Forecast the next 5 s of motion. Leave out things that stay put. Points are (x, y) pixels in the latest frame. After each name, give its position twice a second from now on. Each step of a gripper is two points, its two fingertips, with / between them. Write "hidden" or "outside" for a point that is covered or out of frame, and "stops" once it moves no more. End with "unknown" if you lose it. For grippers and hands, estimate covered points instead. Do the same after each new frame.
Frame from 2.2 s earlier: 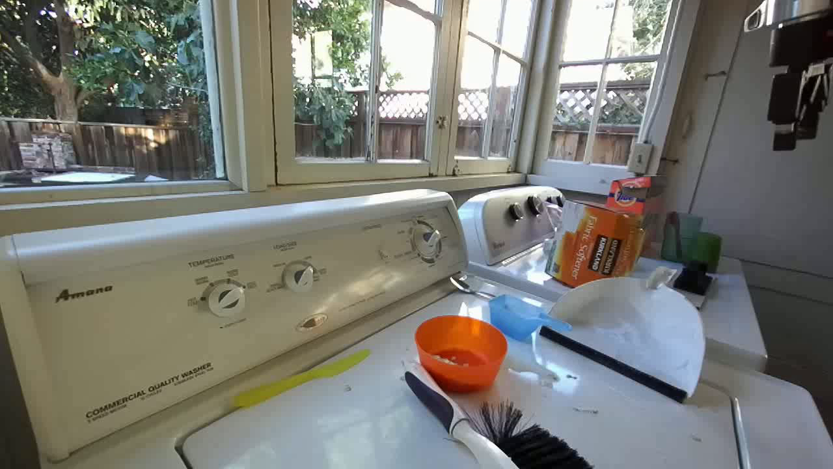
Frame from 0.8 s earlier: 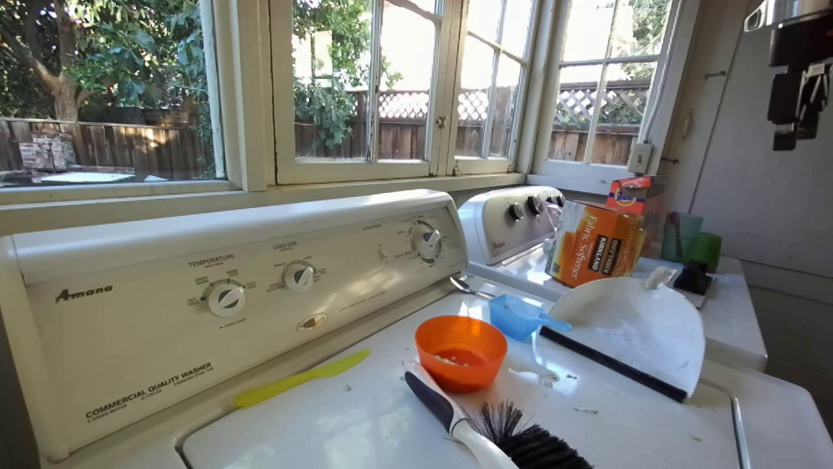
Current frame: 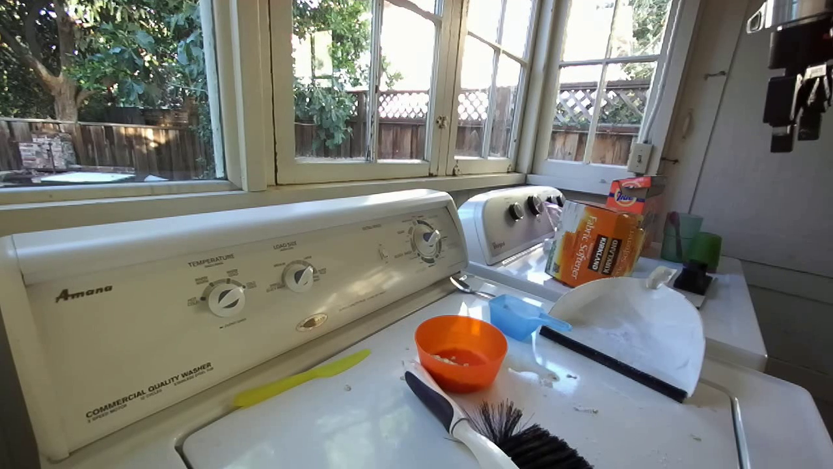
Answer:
gripper: (807, 140)/(783, 152) (826, 195)/(774, 204) (821, 193)/(765, 201) (784, 223)/(719, 219) (760, 246)/(697, 234) (751, 256)/(690, 242) (734, 259)/(678, 243) (713, 272)/(661, 253) (696, 278)/(646, 259) (679, 283)/(632, 264) (664, 284)/(626, 269)

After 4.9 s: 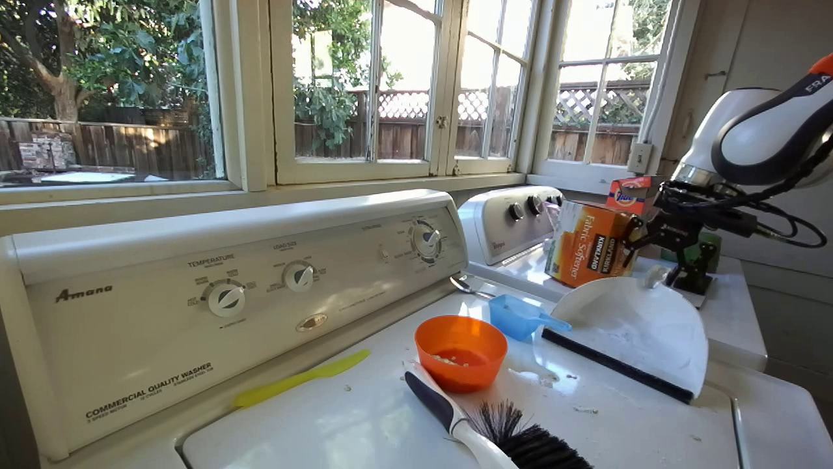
white dustpan: (635, 331) (645, 337) (659, 350) (657, 356) (646, 345) (642, 333) (648, 327) (657, 324) (662, 328) (662, 335) (658, 338)
thin white dryer sheet: (630, 341) (642, 345) (657, 359) (654, 366) (642, 355) (637, 342) (644, 336) (653, 334) (658, 338) (659, 344) (654, 348)
gripper: (667, 284)/(626, 268) (648, 282)/(631, 276) (654, 289)/(635, 283) (664, 296)/(643, 292) (660, 282)/(640, 276) (670, 273)/(650, 268) (674, 272)/(654, 267) (686, 263)/(667, 258) (686, 269)/(666, 264) (685, 276)/(665, 270) (678, 275)/(658, 270)

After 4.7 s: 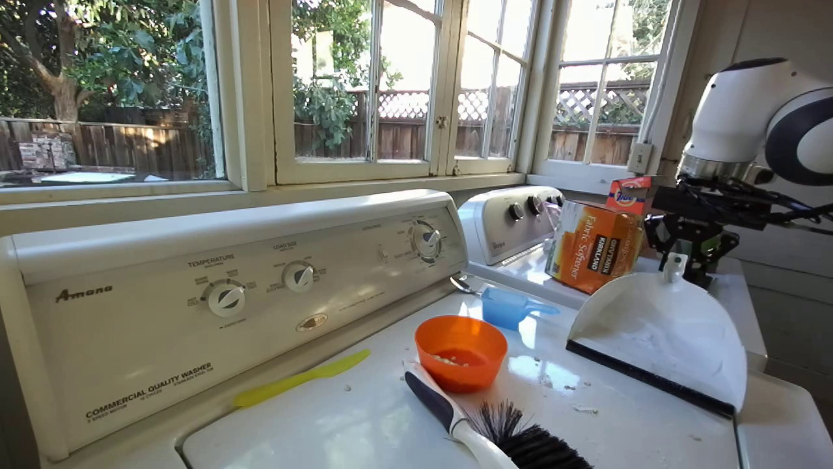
white dustpan: (662, 336) (654, 341) (647, 350) (642, 355) (637, 352) (629, 329) (638, 318) (651, 318) (666, 326) (676, 335) (675, 327)
thin white dryer sheet: (659, 345) (650, 351) (643, 361) (638, 365) (633, 362) (624, 339) (633, 330) (646, 330) (660, 337) (671, 347) (670, 341)
gripper: (683, 275)/(663, 269) (674, 277)/(653, 271) (663, 280)/(643, 274) (654, 283)/(634, 277) (649, 279)/(629, 273) (659, 260)/(640, 254) (674, 252)/(654, 247) (684, 251)/(664, 247) (689, 254)/(668, 249) (695, 259)/(674, 255) (697, 256)/(675, 251)

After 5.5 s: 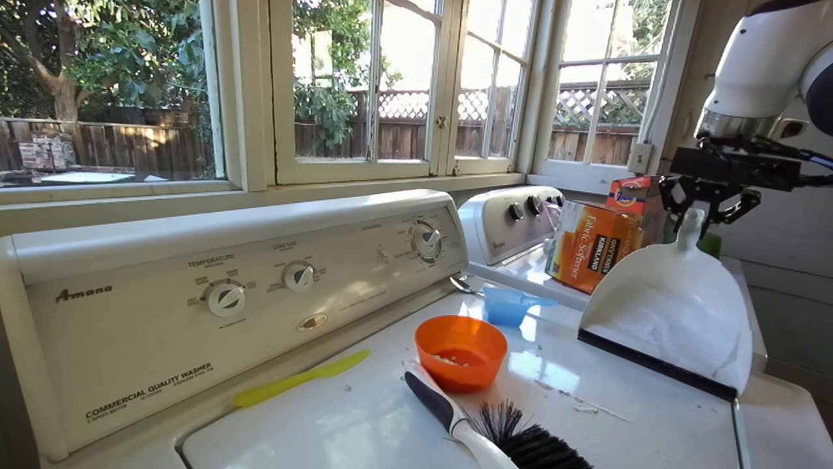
white dustpan: (672, 313) (676, 322) (680, 331) (674, 340) (661, 348) (654, 347) (651, 340) (646, 346) (640, 352) (639, 341) (638, 331)
thin white dryer sheet: (666, 331) (667, 351) (668, 371) (660, 382) (647, 387) (639, 382) (636, 373) (631, 382) (628, 388) (625, 376) (624, 364)
gripper: (698, 236)/(677, 231) (698, 238)/(677, 234) (693, 248)/(672, 243) (689, 261)/(667, 256) (680, 277)/(657, 271) (684, 277)/(662, 271) (687, 273)/(666, 267) (676, 279)/(655, 273) (663, 281)/(642, 276) (664, 278)/(643, 273) (678, 265)/(658, 260)

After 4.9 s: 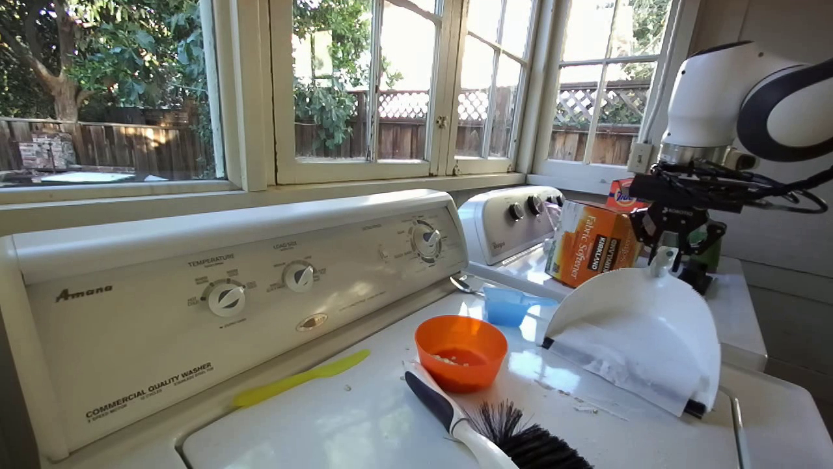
white dustpan: (638, 334) (639, 323) (632, 323) (623, 327) (607, 327) (607, 331) (607, 336) (607, 335) (618, 327) (634, 317) (648, 313)
thin white dryer sheet: (623, 367) (625, 357) (618, 355) (610, 357) (594, 357) (594, 366) (595, 375) (597, 375) (606, 364) (622, 353) (636, 348)
gripper: (674, 269)/(653, 264) (682, 256)/(661, 251) (672, 262)/(652, 257) (659, 266)/(639, 262) (639, 264)/(620, 259) (626, 262)/(607, 258) (620, 263)/(601, 259) (620, 262)/(601, 259) (635, 257)/(616, 253) (659, 251)/(640, 248) (678, 244)/(658, 240)

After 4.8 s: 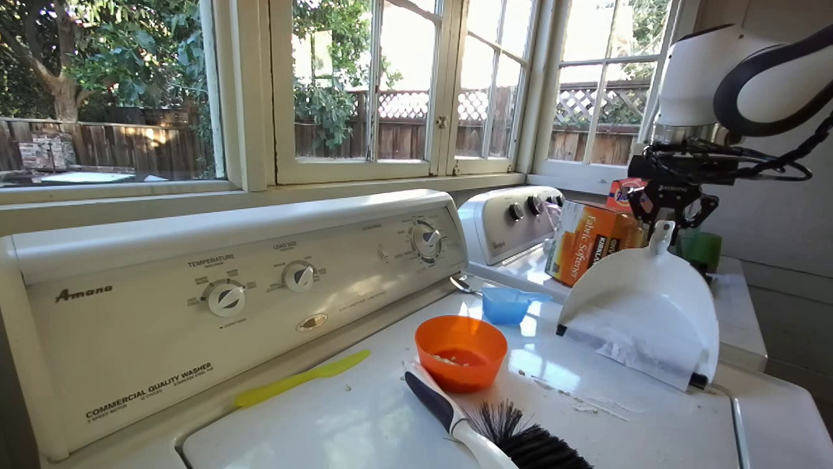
white dustpan: (644, 311) (662, 322) (676, 329) (685, 332) (669, 336) (660, 337) (655, 323) (658, 323) (662, 325) (666, 326) (660, 320)
thin white dryer sheet: (633, 347) (650, 359) (663, 367) (671, 369) (653, 373) (644, 373) (638, 356) (640, 356) (645, 359) (649, 361) (643, 354)
gripper: (671, 243)/(651, 240) (687, 251)/(666, 248) (711, 261)/(689, 258) (719, 259)/(696, 255) (707, 264)/(685, 259) (697, 267)/(676, 261) (702, 253)/(681, 247) (702, 251)/(681, 245) (704, 258)/(683, 252) (703, 257)/(682, 251) (698, 251)/(678, 244)

